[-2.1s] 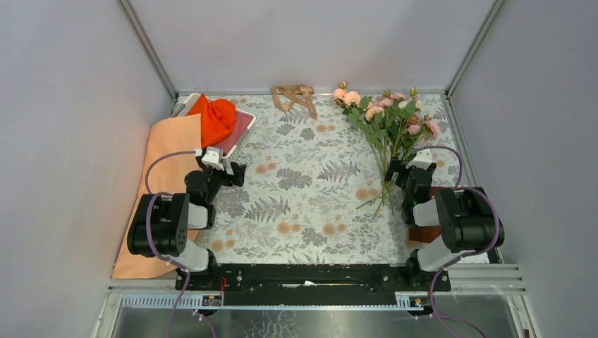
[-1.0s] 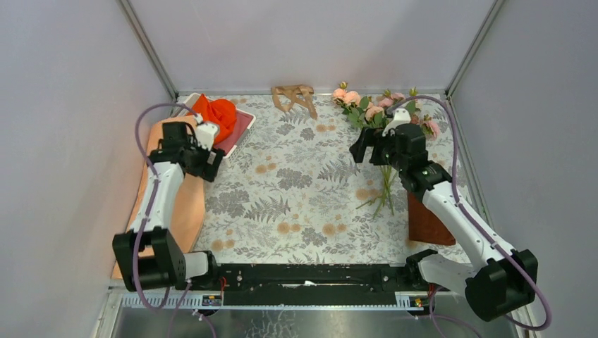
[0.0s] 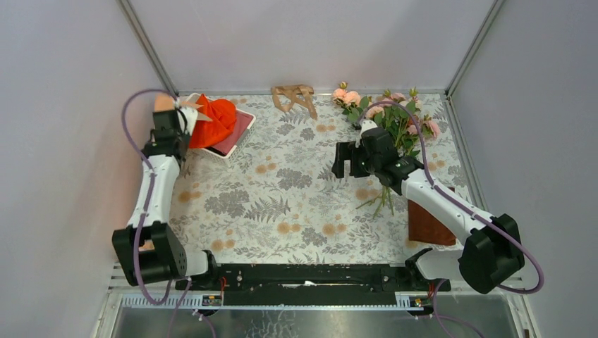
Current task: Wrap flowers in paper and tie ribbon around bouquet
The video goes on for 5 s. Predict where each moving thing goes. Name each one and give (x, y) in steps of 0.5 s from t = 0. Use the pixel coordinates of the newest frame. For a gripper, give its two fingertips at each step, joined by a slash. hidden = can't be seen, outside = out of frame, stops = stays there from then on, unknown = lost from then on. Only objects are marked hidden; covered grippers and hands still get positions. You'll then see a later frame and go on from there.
peach and tan wrapping paper: (166, 163) (244, 89) (296, 153) (313, 165) (314, 167) (313, 168) (309, 173) (307, 178) stops
white basket with red cloths: (215, 125) (206, 124) (203, 124) (203, 124) (203, 124) (203, 124) (203, 124) (203, 123) (206, 115) (209, 108) (211, 101)
robot's left gripper: (171, 151)/(171, 151) (264, 118)/(264, 118) (316, 130)/(316, 130) (315, 138)/(315, 138) (317, 140)/(317, 140) (317, 139)/(317, 139) (310, 135)/(321, 141) (253, 148)/(268, 156) (238, 168)/(245, 173) (213, 168)/(215, 169) (210, 131)/(211, 131)
robot's right gripper: (333, 169)/(356, 166) (335, 149)/(358, 147) (332, 164)/(349, 161) (336, 134)/(355, 135) (315, 153)/(337, 152) (308, 150)/(330, 148) (329, 151)/(329, 151) (367, 168)/(367, 168) (371, 172)/(371, 172) (371, 168)/(371, 168) (363, 170)/(363, 170)

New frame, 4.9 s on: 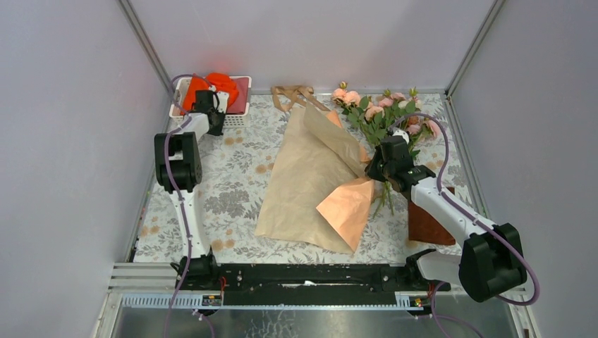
peach and tan wrapping paper: (314, 181) (285, 165) (301, 185) (305, 193) (306, 195) (306, 195) (305, 197) (305, 186) (305, 171) (305, 157) (307, 159)
peach rose stem: (378, 149) (378, 149) (378, 149) (378, 149) (378, 149) (377, 149) (372, 149) (368, 151) (365, 153) stops
peach rose stem with bud: (363, 131) (363, 131) (363, 131) (363, 131) (363, 131) (363, 131) (357, 131) (353, 133) (351, 135) stops
robot's left gripper: (212, 131)/(213, 131) (201, 128)/(209, 129) (234, 177)/(250, 193) (208, 153)/(224, 170) (215, 158)/(230, 178) (259, 222)/(256, 248) (259, 230)/(253, 256) (243, 218)/(243, 218) (243, 194)/(243, 194) (233, 173)/(233, 173) (234, 175)/(234, 175)
robot's right gripper: (366, 169)/(366, 169) (321, 139)/(321, 139) (349, 193)/(365, 206) (373, 167)/(395, 178) (379, 144)/(401, 152) (371, 147)/(384, 153) (377, 151)/(377, 151) (384, 157)/(384, 157) (392, 157)/(400, 160) (388, 166)/(393, 168) (380, 170)/(384, 171)

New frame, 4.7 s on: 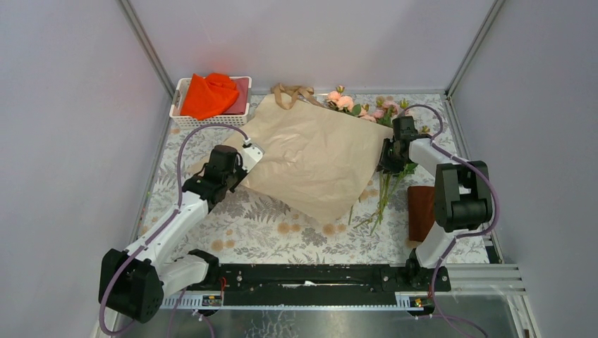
peach and tan wrapping paper: (305, 156) (308, 161) (306, 173) (306, 174) (305, 175) (305, 176) (303, 176) (293, 176) (289, 176) stops
pink rose stem: (386, 142) (391, 142) (426, 105) (372, 121) (318, 137) (283, 148) stops
cream rose stem: (395, 149) (400, 149) (407, 154) stops
bunch of dusty pink roses: (402, 164) (405, 166) (413, 170) stops
robot's left gripper: (233, 173)/(233, 173) (238, 185)/(238, 185) (241, 205)/(241, 205) (233, 182)/(246, 203) (224, 171)/(243, 187) (225, 175)/(244, 190) (225, 176)/(244, 191) (225, 176)/(244, 191) (309, 184)/(316, 210) (352, 201)/(355, 229) (341, 182)/(353, 203)
robot's right gripper: (379, 170)/(384, 171) (385, 169)/(385, 169) (413, 136)/(413, 136) (304, 148)/(304, 148) (307, 157)/(319, 156) (393, 158)/(396, 159) (374, 159)/(376, 159) (347, 155)/(354, 156) (335, 150)/(343, 152) stops

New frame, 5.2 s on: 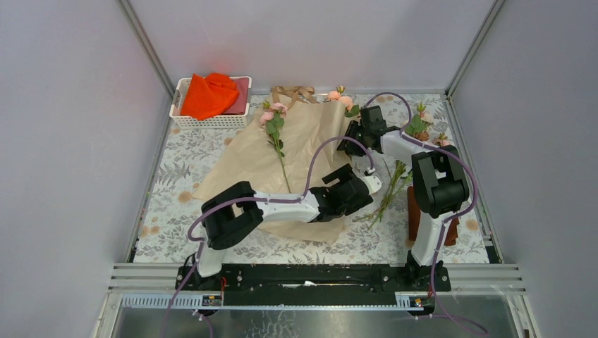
peach and tan wrapping paper: (284, 173) (278, 167) (281, 161) (280, 161) (282, 163) (290, 167) (294, 171) (297, 175) stops
peach rose stem: hidden (346, 151) (346, 152) (347, 153) (367, 154) (397, 154) (356, 151) (315, 148) (289, 146) stops
peach rose stem with bud: (349, 136) (349, 136) (349, 136) (349, 136) (355, 137) (380, 143) stops
robot's left gripper: (333, 175)/(347, 195) (327, 173)/(327, 173) (312, 158)/(312, 158) (313, 162)/(313, 162) (320, 171)/(320, 171) (329, 190)/(332, 193) (340, 184)/(347, 208) (250, 149)/(268, 165) (234, 170)/(253, 182) stops
robot's right gripper: (338, 149)/(345, 152) (346, 148)/(356, 151) (360, 147)/(372, 152) (338, 149)/(356, 154) (376, 152)/(376, 152) (403, 144)/(403, 144) (391, 121)/(391, 121) (298, 133)/(298, 133) (281, 138)/(299, 139) (388, 150)/(397, 152) (380, 156)/(389, 157)

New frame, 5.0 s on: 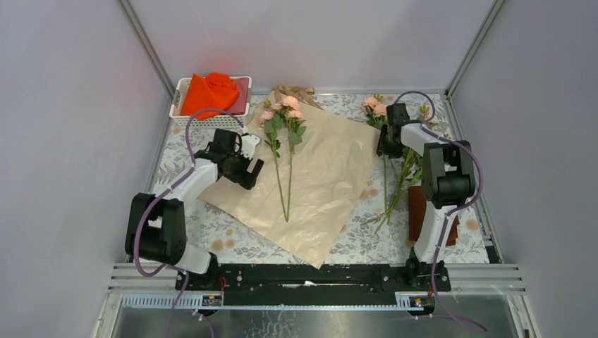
peach rose stem with bud: (380, 143) (384, 138) (384, 138) (390, 135) (424, 111) (357, 108) (291, 144) (284, 142) stops
robot's right gripper: (380, 155)/(389, 157) (384, 142)/(394, 145) (380, 106)/(399, 110) (385, 115)/(388, 116) (444, 87)/(444, 87) (340, 57)/(340, 57) (280, 127)/(280, 127) (280, 113)/(297, 108) (425, 124)/(431, 128) (413, 156)/(418, 159) (407, 153)/(414, 156)

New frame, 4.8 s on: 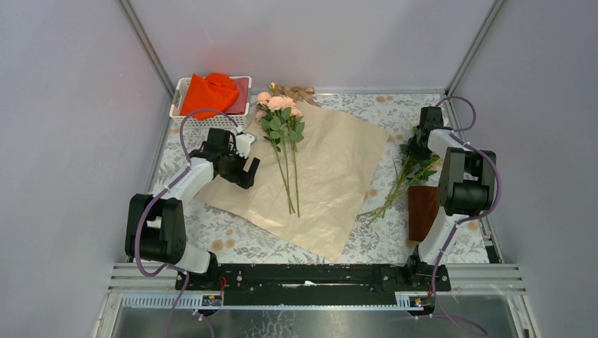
cream rose stem: (416, 154) (415, 153) (416, 149) (419, 141) (411, 147) (399, 159) (399, 159) (397, 156) (372, 121) (348, 87) (310, 111)
robot's right gripper: (411, 154)/(416, 157) (406, 153)/(414, 156) (406, 158)/(409, 159) (415, 151)/(415, 151) (410, 147)/(412, 147) (391, 161)/(397, 162) (392, 164)/(400, 167) (393, 168)/(396, 169) (406, 154)/(406, 154) (370, 105)/(370, 105) (282, 134)/(282, 134)

